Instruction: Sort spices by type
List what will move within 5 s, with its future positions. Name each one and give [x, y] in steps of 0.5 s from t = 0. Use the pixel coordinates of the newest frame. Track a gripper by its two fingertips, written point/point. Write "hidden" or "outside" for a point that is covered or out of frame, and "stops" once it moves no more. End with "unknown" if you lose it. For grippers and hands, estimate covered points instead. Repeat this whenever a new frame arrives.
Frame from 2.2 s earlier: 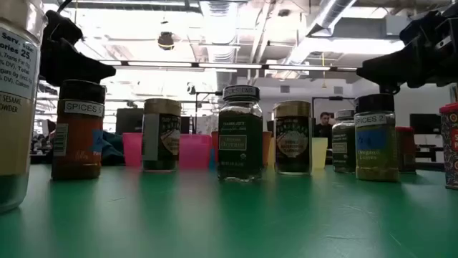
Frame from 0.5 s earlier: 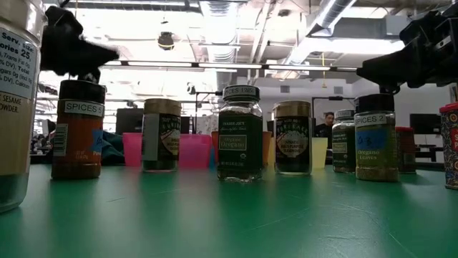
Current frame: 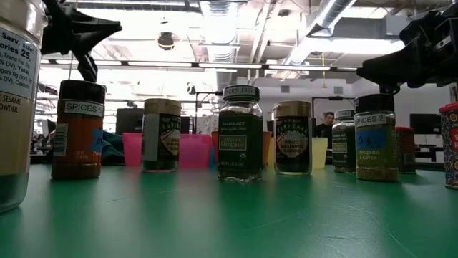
gold-lidded furikake seasoning jar: [161, 135] [161, 135] [161, 135] [161, 135] [161, 135] [161, 135] [161, 135] [161, 135] [163, 131] [182, 99] [189, 98]
robot's left gripper: [124, 31]/[124, 31] [128, 44]/[128, 44] [134, 17]/[134, 17] [161, 17]/[162, 13] [166, 54]/[172, 37] [173, 91]/[178, 79] [169, 107]/[172, 102] [162, 123]/[167, 119] [163, 129]/[170, 124] [186, 78]/[195, 66] [181, 98]/[192, 94]
robot's right gripper: [363, 70]/[356, 77] [367, 24]/[359, 37] outside [349, 14]/[348, 25] [341, 29]/[341, 43] [344, 28]/[343, 48] [345, 29]/[343, 48] [341, 25]/[340, 45] [341, 25]/[340, 45] [341, 25]/[340, 45] [334, 27]/[335, 48]

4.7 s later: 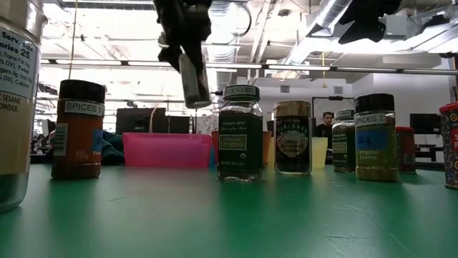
gold-lidded furikake seasoning jar: [194, 80] [186, 111] [174, 134] [173, 139] stops
sesame seasoning jar with nutrition label: [16, 103] [16, 103] [16, 103] [16, 103] [16, 103] [16, 103] [16, 103] [16, 103] [29, 100] [100, 72] [185, 52]
robot's left gripper: [190, 81]/[200, 72] [180, 109]/[192, 106] [169, 128]/[179, 129] [184, 95]/[197, 92] [179, 23]/outside outside [66, 14]/outside [43, 73]/outside [40, 123]/outside [144, 66]/[129, 22] [186, 74]/[192, 61]
robot's right gripper: [339, 25]/[339, 45] [326, 32]/[328, 52] [299, 45]/[306, 61] [320, 43]/[324, 58] [343, 49]/[340, 60] [343, 49]/[339, 59] [343, 49]/[339, 59] [343, 49]/[339, 59] [344, 49]/[339, 59] [344, 49]/[339, 59] [336, 46]/[333, 57]

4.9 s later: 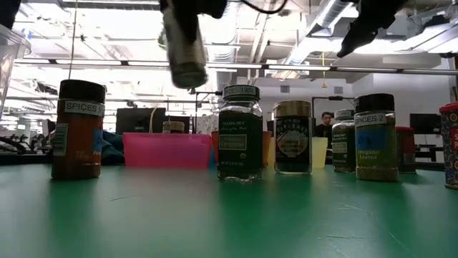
sesame seasoning jar with nutrition label: [183, 44] [192, 85] [192, 113] [190, 124] [189, 134] [188, 143] stops
gold-lidded furikake seasoning jar: [293, 138] [293, 138] [293, 138] [293, 138] [293, 138] [293, 138] [293, 138] [293, 138] [292, 138] [292, 138] [286, 123]
robot's left gripper: [185, 65]/[191, 47] [193, 93]/[201, 87] [192, 117]/[198, 116] [186, 134]/[189, 136] [183, 132]/[187, 136] [219, 99]/[226, 97] [282, 65]/[297, 43] [292, 89]/[311, 74] [291, 109]/[305, 102] [290, 120]/[304, 114] [289, 117]/[301, 110]
robot's right gripper: [341, 47]/[337, 58] [328, 52]/[332, 63] [313, 64]/[321, 74] [312, 66]/[320, 76] [312, 66]/[320, 76] [326, 70]/[333, 79] [343, 55]/[348, 66] [354, 44]/[357, 57] stops

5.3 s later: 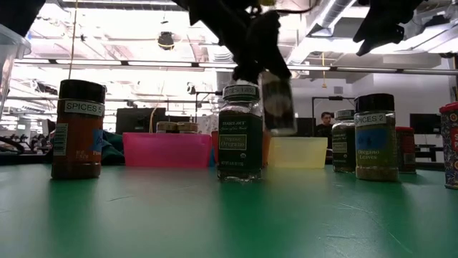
gold-lidded furikake seasoning jar: [278, 100] [241, 95] [217, 99] [210, 117] [204, 135] [201, 143] stops
robot's left gripper: [275, 88]/[286, 77] [239, 66]/[249, 57] [209, 94]/[220, 94] [208, 119]/[219, 120] [205, 105]/[221, 105] [213, 55]/[231, 43] [191, 71]/[204, 54] [191, 42]/[196, 16] [174, 55]/[176, 29] outside outside

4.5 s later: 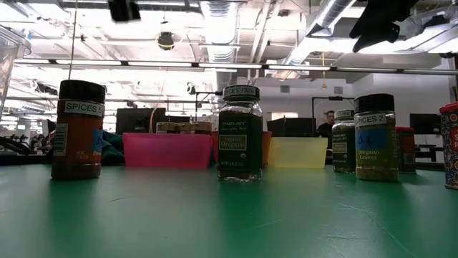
black-lidded red spice powder jar: [79, 130] [79, 130] [79, 130] [79, 130] [79, 130] [77, 130] [76, 130] [97, 119] [146, 93] [153, 107] [151, 131]
robot's left gripper: outside outside outside [147, 19]/[152, 2] [119, 76]/[121, 60] [94, 106]/[85, 97] [71, 117]/[55, 107] [87, 110]/[81, 101] [143, 85]/[147, 74] [155, 91]/[160, 86] [144, 122]/[148, 120]
robot's right gripper: [350, 38]/[352, 52] [349, 37]/[351, 51] [350, 36]/[350, 50] [351, 36]/[351, 49] [346, 32]/[347, 46] [347, 32]/[347, 46] [347, 32]/[347, 46] [346, 32]/[347, 46] [342, 29]/[343, 44] [336, 40]/[338, 53] [334, 42]/[337, 56]

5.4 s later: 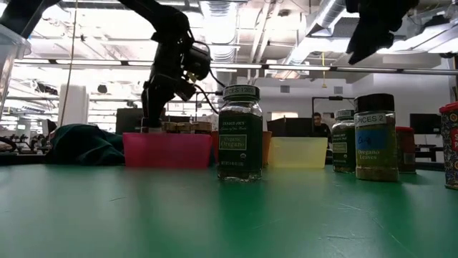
black-lidded green herb jar: hidden hidden hidden hidden hidden hidden hidden [295, 60] [278, 37] [268, 22] [266, 13]
robot's left gripper: [145, 123]/[149, 121] [174, 90]/[182, 88] [178, 71]/[188, 67] [178, 71]/[188, 67] [179, 71]/[188, 67] [181, 71]/[189, 67] [222, 62]/[228, 56] [258, 36]/[264, 27] [269, 23]/[276, 11] [264, 29]/[271, 14] [266, 26]/[271, 11]
robot's right gripper: [345, 56]/[349, 66] [363, 109]/[373, 111] [366, 120]/[377, 122] [365, 119]/[378, 123] [365, 132]/[379, 136] [369, 132]/[379, 134] [326, 81]/[334, 87] [292, 40]/[297, 54] [282, 25]/[286, 42] [277, 0]/[277, 17] outside/[277, 14]

